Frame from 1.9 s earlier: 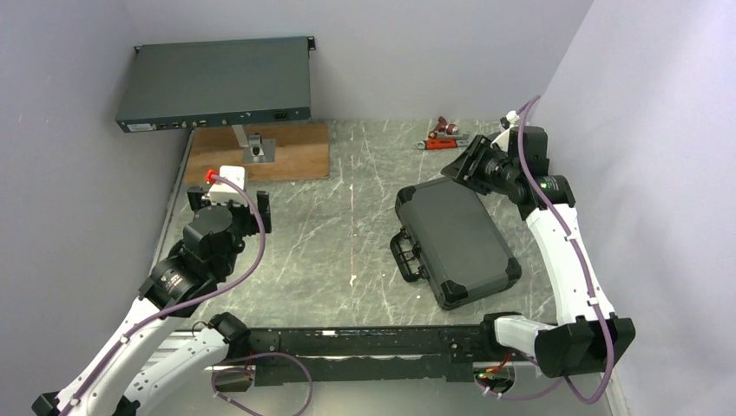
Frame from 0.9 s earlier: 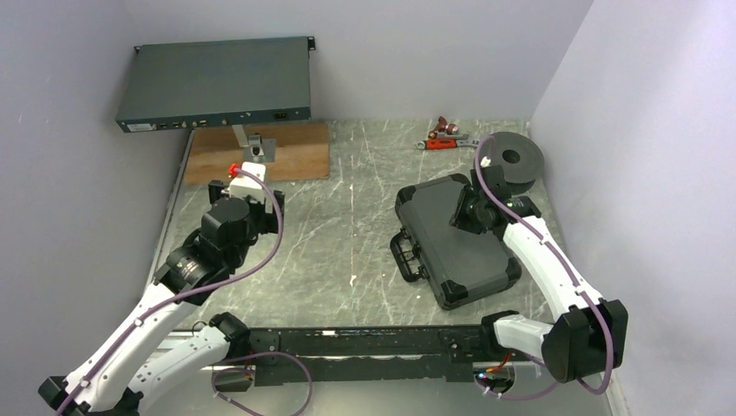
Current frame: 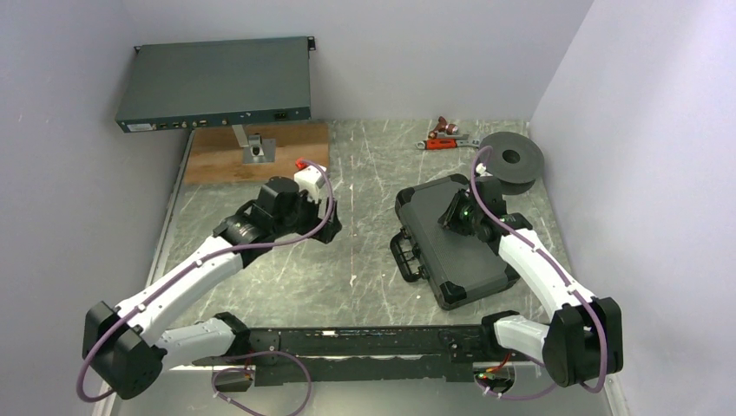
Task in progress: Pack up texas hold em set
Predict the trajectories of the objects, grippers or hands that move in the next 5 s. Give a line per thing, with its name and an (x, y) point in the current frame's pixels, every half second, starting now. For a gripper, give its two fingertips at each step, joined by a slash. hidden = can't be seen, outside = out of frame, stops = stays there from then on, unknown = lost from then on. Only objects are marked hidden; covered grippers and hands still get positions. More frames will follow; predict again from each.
robot's left gripper: (315, 214)/(341, 226) (339, 240)/(355, 247) (361, 252)/(369, 256) (375, 252)/(380, 254) (386, 256)/(390, 257) (393, 257)/(395, 258) (395, 257)/(396, 258) (398, 258)/(398, 258) (407, 255)/(407, 256) (414, 251)/(414, 251) (414, 253)/(414, 253)

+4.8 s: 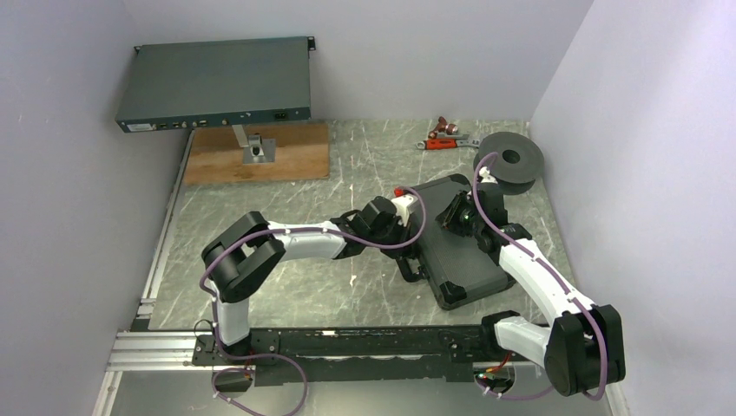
robot's left gripper: (414, 254)/(414, 254) (415, 252)/(416, 252) (415, 252)/(415, 253) (411, 255)/(411, 255) (412, 256)/(412, 256) (412, 257)/(412, 257) (402, 255)/(403, 256) (376, 229)/(396, 239) (331, 210)/(363, 226) (277, 192)/(314, 206) (249, 192)/(288, 204)
robot's right gripper: (437, 221)/(442, 223) (437, 221)/(442, 223) (437, 221)/(442, 223) (437, 221)/(442, 223) (437, 221)/(441, 223) (436, 220)/(441, 223) (436, 220)/(441, 222) (436, 223)/(447, 228) (431, 223)/(460, 233) (429, 203)/(456, 210) (443, 183)/(470, 188)

